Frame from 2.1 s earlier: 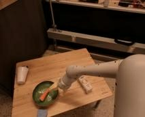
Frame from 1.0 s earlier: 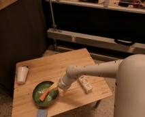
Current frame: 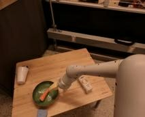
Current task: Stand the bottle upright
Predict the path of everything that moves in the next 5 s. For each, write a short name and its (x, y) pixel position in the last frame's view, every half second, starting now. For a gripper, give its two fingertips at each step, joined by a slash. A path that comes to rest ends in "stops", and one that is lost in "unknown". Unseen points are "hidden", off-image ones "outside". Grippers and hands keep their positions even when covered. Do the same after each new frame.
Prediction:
robot's right gripper: (49, 90)/(62, 92) (51, 81)/(65, 80) (55, 73)/(68, 71) (57, 74)/(70, 71) (62, 72)/(75, 69) (63, 71)/(76, 68) (71, 63)/(84, 59) (82, 61)/(95, 57) (79, 63)/(91, 60) (75, 69)/(85, 64) (74, 71)/(84, 65)

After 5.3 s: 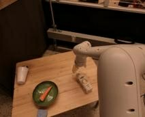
small white labeled bottle: (84, 83) (84, 83) (84, 83) (84, 83) (84, 83) (84, 82) (82, 81) (79, 78) (76, 74) (73, 71) (73, 70)
robot's right gripper: (73, 71)/(83, 65) (72, 73)/(82, 67) (72, 74)/(82, 68) (72, 75)/(82, 69) (73, 76)/(81, 71) (76, 74)/(79, 73) (75, 73)/(78, 72) (69, 68)/(72, 66) (66, 64)/(68, 62) (65, 60)/(68, 58) (66, 59)/(69, 57)

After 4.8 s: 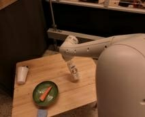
robot's right gripper: (65, 59)/(68, 57) (65, 59)/(68, 57) (65, 58)/(68, 56) (65, 58)/(68, 56) (65, 59)/(68, 57) (65, 59)/(68, 57) (66, 60)/(69, 58) (66, 61)/(69, 59) (67, 61)/(69, 59) (67, 62)/(70, 60) (64, 64)/(73, 58)

